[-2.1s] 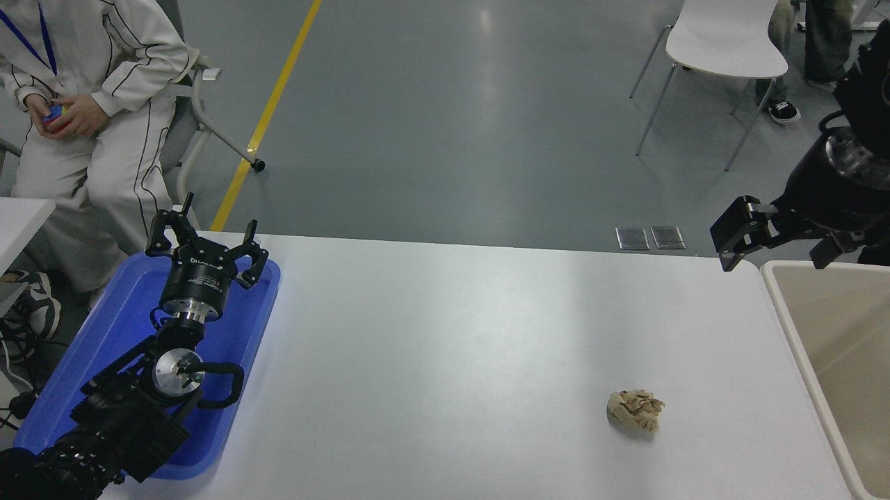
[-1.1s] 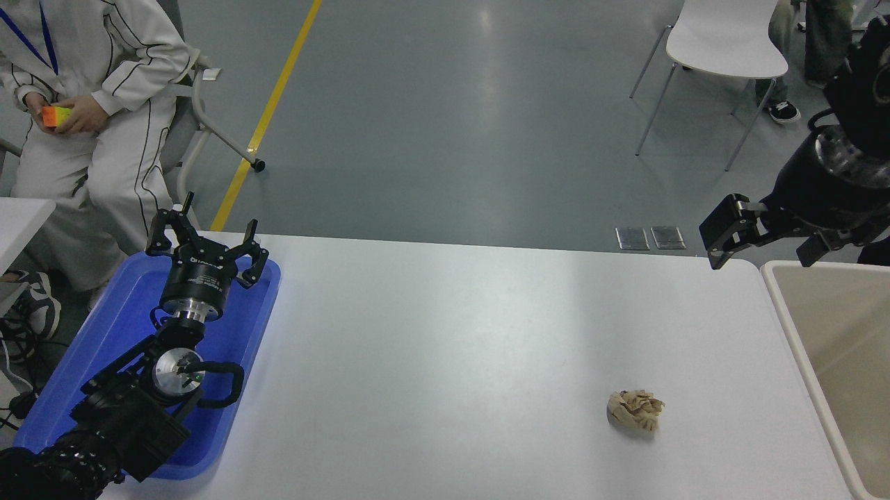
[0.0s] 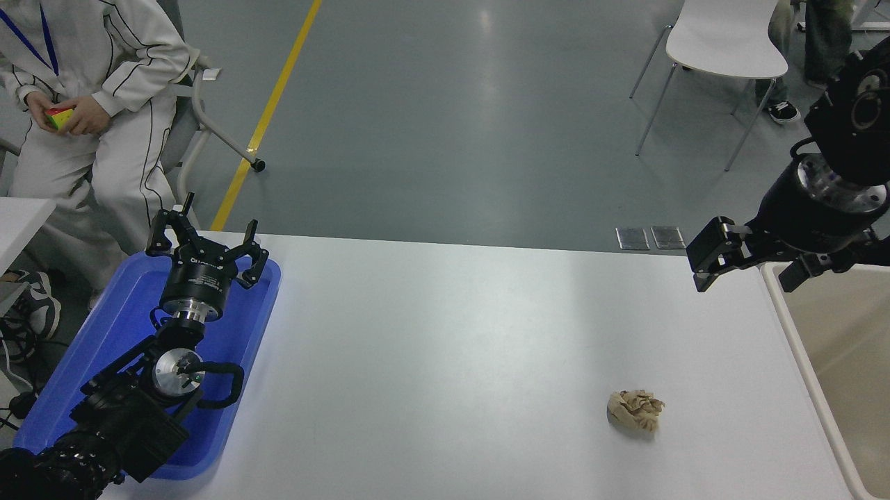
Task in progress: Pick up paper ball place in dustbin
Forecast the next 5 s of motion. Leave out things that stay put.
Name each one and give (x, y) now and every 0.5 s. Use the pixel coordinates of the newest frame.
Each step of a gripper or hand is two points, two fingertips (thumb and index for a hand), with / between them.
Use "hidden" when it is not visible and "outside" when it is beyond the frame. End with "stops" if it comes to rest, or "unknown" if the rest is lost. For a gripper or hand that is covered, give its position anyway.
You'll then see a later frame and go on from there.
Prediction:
crumpled brown paper ball: (636, 410) (636, 410) (636, 410) (636, 410) (636, 410) (636, 410) (636, 412) (637, 414) (653, 423) (673, 401) (701, 342)
colorful puzzle cube: (60, 118) (56, 116) (61, 121) (49, 122) (51, 117) (39, 108) (46, 107) (53, 108) stops
left hand: (54, 108)/(57, 131) (49, 105)/(50, 129) (64, 102)/(57, 131) (43, 108)/(43, 131) (42, 107)/(44, 129) (45, 94)/(31, 118) (48, 92)/(36, 116) (53, 94)/(43, 118) stops
right hand: (53, 108)/(60, 132) (55, 104)/(58, 129) (56, 110)/(68, 136) (60, 108)/(56, 132) (61, 106)/(53, 131) (132, 104)/(149, 119) (143, 98)/(155, 107) (154, 101)/(164, 111) (158, 100)/(165, 109) (151, 103)/(157, 112) (104, 102)/(103, 116)
robot's right gripper: (705, 283)/(785, 283) (697, 289)/(773, 292) (650, 311)/(715, 314) (634, 371)/(691, 367) (620, 391)/(674, 390) (614, 395)/(666, 396) (612, 402)/(660, 402) (633, 408)/(633, 408) (651, 417)/(651, 417) (664, 402)/(664, 402) (692, 328)/(692, 328)

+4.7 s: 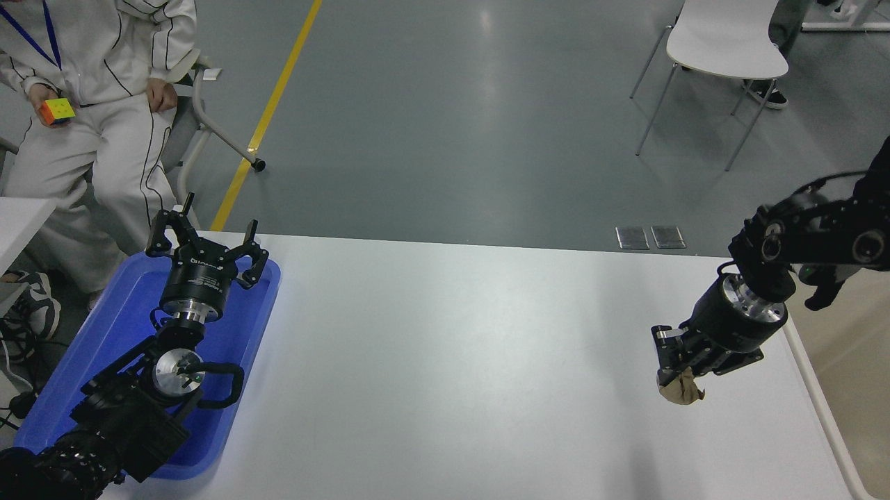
crumpled brown paper ball: (680, 387) (713, 315) (737, 252) (781, 232) (889, 250) hidden hidden (889, 390) hidden hidden hidden
right hand: (150, 104)/(154, 112) (77, 101)/(73, 118) (51, 105)/(48, 124) (54, 108)/(53, 125) (54, 107)/(50, 121) stops
robot's right gripper: (672, 380)/(672, 380) (703, 301)/(703, 301) (730, 230)/(730, 230) (756, 218)/(756, 218) (889, 243)/(889, 243) outside outside outside outside outside outside

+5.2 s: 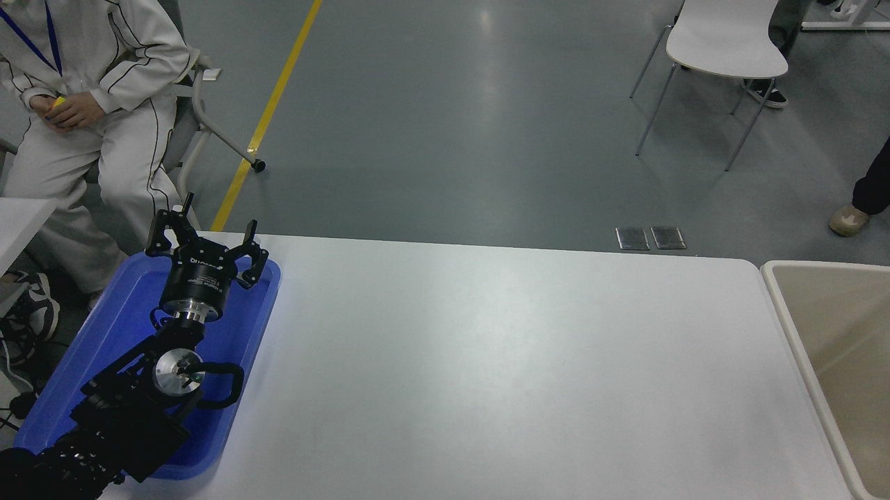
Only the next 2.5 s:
colorful puzzle cube: (58, 106) (58, 106) (27, 120) hidden hidden hidden
left hand: (53, 103)/(56, 122) (53, 103)/(56, 122) (44, 124)/(59, 138) outside (64, 144)/(61, 158) (191, 114)/(186, 125)
right hand: (51, 107)/(47, 119) (51, 107)/(47, 119) (20, 114)/(22, 128) outside (207, 44)/(216, 54) (335, 61)/(341, 75)
robot's right gripper: outside outside outside (847, 248)/(825, 300) (780, 219)/(735, 259) (739, 223)/(691, 259)

